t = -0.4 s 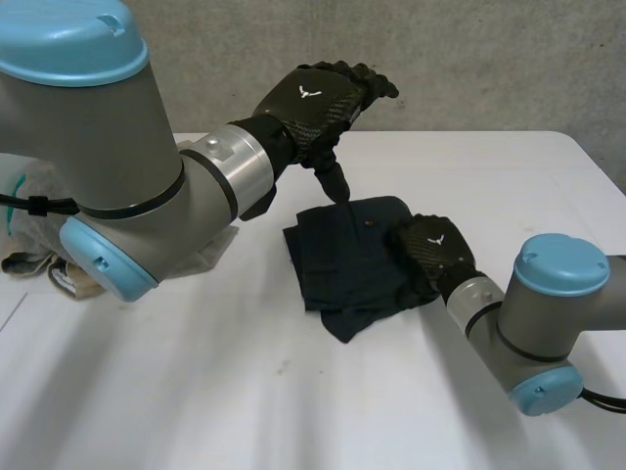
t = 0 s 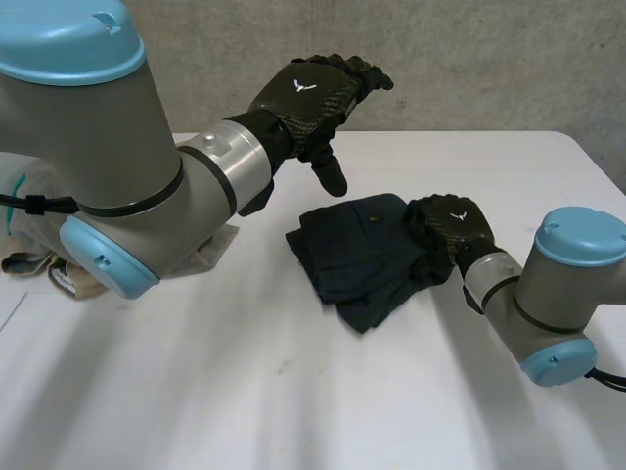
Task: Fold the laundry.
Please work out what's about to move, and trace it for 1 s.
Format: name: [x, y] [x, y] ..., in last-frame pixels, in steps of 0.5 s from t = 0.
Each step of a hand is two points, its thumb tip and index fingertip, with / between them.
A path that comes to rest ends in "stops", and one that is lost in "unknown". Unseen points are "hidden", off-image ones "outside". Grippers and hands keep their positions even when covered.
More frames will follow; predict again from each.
folded dark garment: [367, 258] [407, 220] [593, 166]
left robot hand: [338, 192]/[390, 86] [329, 184]/[379, 77] [334, 167]/[385, 57]
right robot hand: [419, 243]/[408, 216] [464, 204]/[452, 182] outside

